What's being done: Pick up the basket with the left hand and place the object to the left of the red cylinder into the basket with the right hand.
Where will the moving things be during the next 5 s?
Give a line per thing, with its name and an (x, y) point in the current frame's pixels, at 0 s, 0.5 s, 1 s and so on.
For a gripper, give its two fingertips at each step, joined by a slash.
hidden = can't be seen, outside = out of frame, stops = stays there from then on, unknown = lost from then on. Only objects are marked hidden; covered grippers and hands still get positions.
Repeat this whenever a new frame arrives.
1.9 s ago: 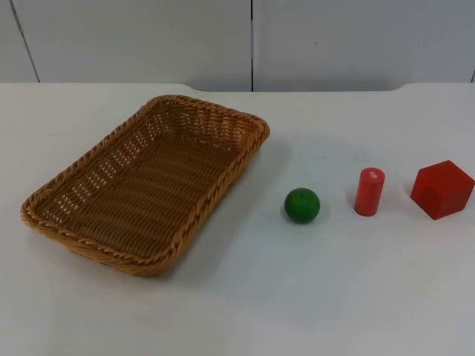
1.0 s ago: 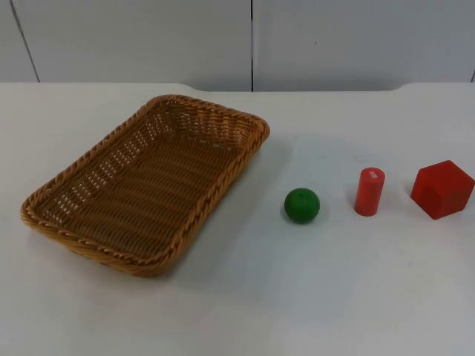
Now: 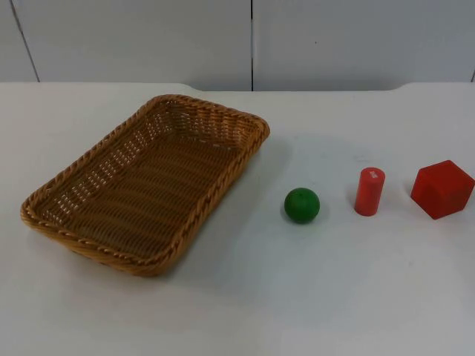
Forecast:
brown wicker basket: (146, 184) (146, 184) (146, 184) (146, 184) (151, 189) (123, 133) (80, 102) (88, 232) (91, 282) (92, 279) (91, 275)
robot's left gripper: outside outside/(33, 89) (45, 108)/(93, 110) (116, 161)/(154, 171) (131, 172)/(136, 174) (93, 122)/(100, 121) (36, 93)/(45, 90) (19, 283)/(28, 281) (20, 286)/(29, 283) (20, 285)/(29, 282) (20, 281)/(29, 278)
robot's right gripper: outside outside outside outside outside outside outside outside outside (398, 134)/(464, 109) (280, 166)/(330, 140)

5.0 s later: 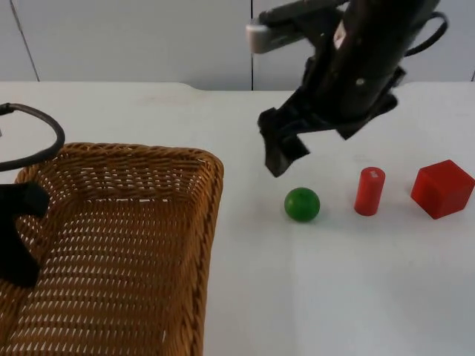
brown wicker basket: (91, 275) (91, 275) (89, 272) (89, 270) (89, 269) (89, 269) (89, 269) (89, 269) (89, 269) (93, 254) (125, 229)
green ball: (302, 205) (302, 205) (300, 145) (320, 72) (249, 70) (153, 214) (159, 240) (160, 248) (159, 248) (160, 231) (186, 200)
robot's left gripper: (20, 281)/(29, 278) (20, 280)/(29, 278) (19, 277)/(28, 274) (20, 275)/(29, 273) (20, 275)/(29, 273) (21, 275)/(30, 272) (21, 275)/(30, 273) (21, 275)/(30, 272) (21, 275)/(30, 272) (20, 268)/(29, 266) (58, 211)/(66, 208)
robot's right gripper: (280, 166)/(330, 140) (275, 216)/(316, 190) (285, 194)/(309, 180) (319, 47)/(351, 33) (233, 87)/(264, 67) (136, 224)/(166, 196) (118, 251)/(178, 194) (148, 81)/(226, 29) outside outside outside

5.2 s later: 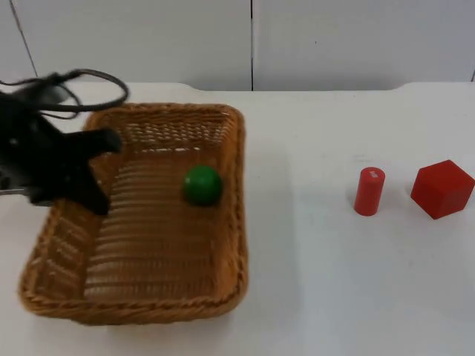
brown wicker basket: (145, 217) (173, 230) stops
green ball: (202, 185) (225, 200) stops
robot's left gripper: (99, 212)/(106, 209) (112, 221)/(147, 208) (56, 182)/(112, 167) outside/(37, 18) outside stops

